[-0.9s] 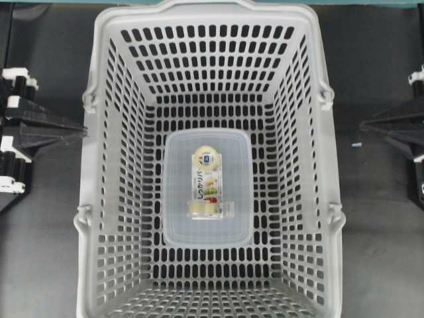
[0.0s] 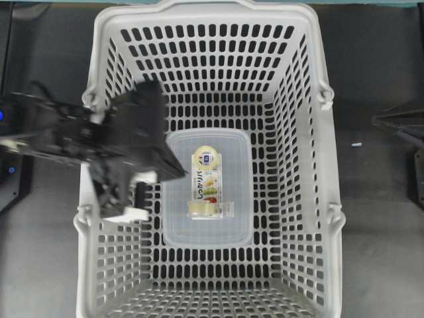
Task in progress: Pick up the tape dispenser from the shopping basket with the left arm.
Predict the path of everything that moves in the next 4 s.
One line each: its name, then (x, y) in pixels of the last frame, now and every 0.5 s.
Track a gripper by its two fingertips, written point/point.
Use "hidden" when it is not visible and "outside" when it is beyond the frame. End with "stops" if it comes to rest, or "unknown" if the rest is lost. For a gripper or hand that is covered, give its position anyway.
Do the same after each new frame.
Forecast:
clear tape dispenser: (211, 209) (211, 209) (211, 209) (212, 206) (214, 197) (215, 192) stops
left gripper: (148, 136)/(142, 197) (180, 151)/(180, 216) (199, 164)/(202, 223) (200, 171)/(203, 214) (201, 174)/(203, 204) (201, 176)/(203, 198) stops
right gripper: (372, 118)/(372, 122) (377, 107)/(379, 136) (379, 101)/(384, 144) (379, 101)/(384, 144) (379, 101)/(384, 143) (379, 101)/(383, 143) (379, 101)/(383, 144) stops

